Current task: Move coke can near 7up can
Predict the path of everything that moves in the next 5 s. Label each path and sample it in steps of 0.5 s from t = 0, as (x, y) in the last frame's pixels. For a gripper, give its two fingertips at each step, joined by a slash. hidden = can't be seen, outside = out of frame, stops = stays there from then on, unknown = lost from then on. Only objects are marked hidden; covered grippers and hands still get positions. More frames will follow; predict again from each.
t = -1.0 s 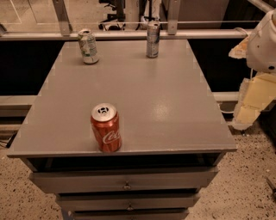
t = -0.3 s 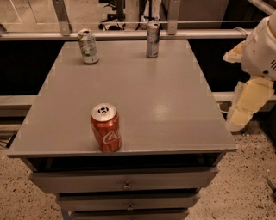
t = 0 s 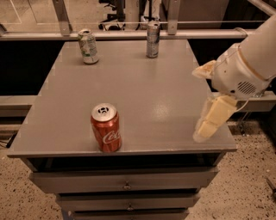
red coke can: (107, 128) (107, 128) (107, 128) (107, 128) (105, 129) (121, 111) (123, 94) (119, 78) (115, 61) (119, 49) (122, 37)
robot gripper: (198, 138)/(194, 73) (169, 146)/(166, 83) (136, 157)/(135, 95) (107, 156)/(112, 102) (92, 143)/(103, 110) (108, 121)/(119, 91) (111, 103)/(122, 75) (108, 86)/(118, 60) (104, 69)/(114, 44) (107, 55)/(118, 34) (111, 40)/(122, 24)

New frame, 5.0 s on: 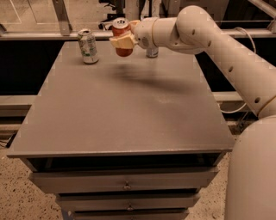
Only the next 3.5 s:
red coke can: (122, 37) (118, 44) (111, 49) (109, 48) (107, 49) (105, 50) stops
robot gripper: (111, 40)/(122, 24) (107, 47)/(118, 32) (100, 50)/(111, 37) (97, 49)/(109, 37) (96, 50)/(107, 37) (92, 56)/(107, 35) (91, 61)/(111, 35) (93, 64)/(115, 35)

